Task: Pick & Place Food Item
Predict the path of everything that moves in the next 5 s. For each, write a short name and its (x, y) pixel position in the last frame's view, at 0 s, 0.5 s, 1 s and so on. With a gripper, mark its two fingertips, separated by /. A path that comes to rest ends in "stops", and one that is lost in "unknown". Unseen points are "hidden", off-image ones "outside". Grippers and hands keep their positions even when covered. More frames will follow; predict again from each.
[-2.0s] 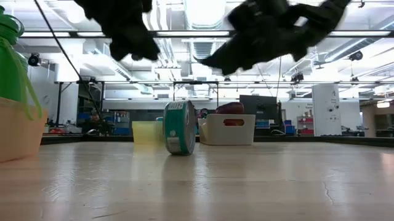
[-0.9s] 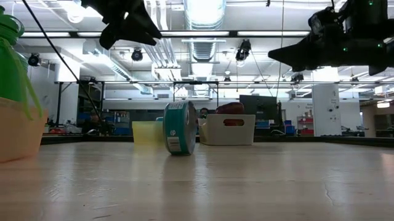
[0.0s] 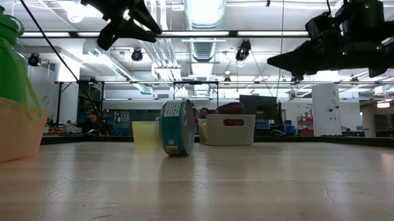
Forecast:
teal food can: (177, 128) (178, 128) (179, 128) (179, 128) (179, 128) (178, 128) (175, 126) (175, 124) (176, 103) (150, 67) (146, 80)
robot's left gripper: (157, 40)/(162, 32) (156, 39)/(163, 30) (153, 60)/(183, 48) (156, 76)/(194, 64) (158, 118)/(198, 104) (157, 142)/(195, 127) (170, 137)/(184, 131) (171, 137)/(185, 131) (178, 112)/(189, 106) (150, 71)/(158, 66) (141, 83)/(148, 80)

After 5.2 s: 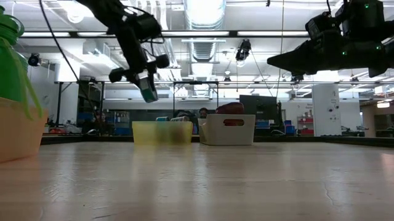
teal food can: (148, 90) (149, 101) (148, 105) (147, 107) (145, 117) (144, 127) stops
robot's left gripper: (146, 92)/(153, 90) (150, 106)/(158, 106) (146, 109)/(153, 109) (146, 109)/(153, 109) (144, 121)/(152, 120) (140, 125)/(153, 125) (138, 124)/(158, 124) (148, 100)/(166, 96) (166, 73)/(168, 72) (165, 58)/(165, 58) (127, 37)/(127, 37)

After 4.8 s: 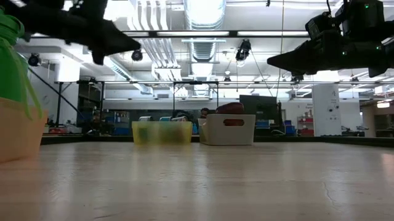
robot's left gripper: (142, 46)/(142, 46) (106, 29)/(106, 28) (88, 25)/(88, 25) (90, 42)/(90, 42) (90, 50)/(90, 50) stops
robot's right gripper: (267, 61)/(267, 62) (267, 61)/(267, 62) (267, 61)/(267, 62) (267, 64)/(267, 64) (267, 64)/(267, 64) (269, 66)/(268, 67) (289, 64)/(287, 65) (302, 40)/(300, 41) (317, 38)/(314, 40) (316, 37)/(314, 39) (315, 42)/(313, 43)

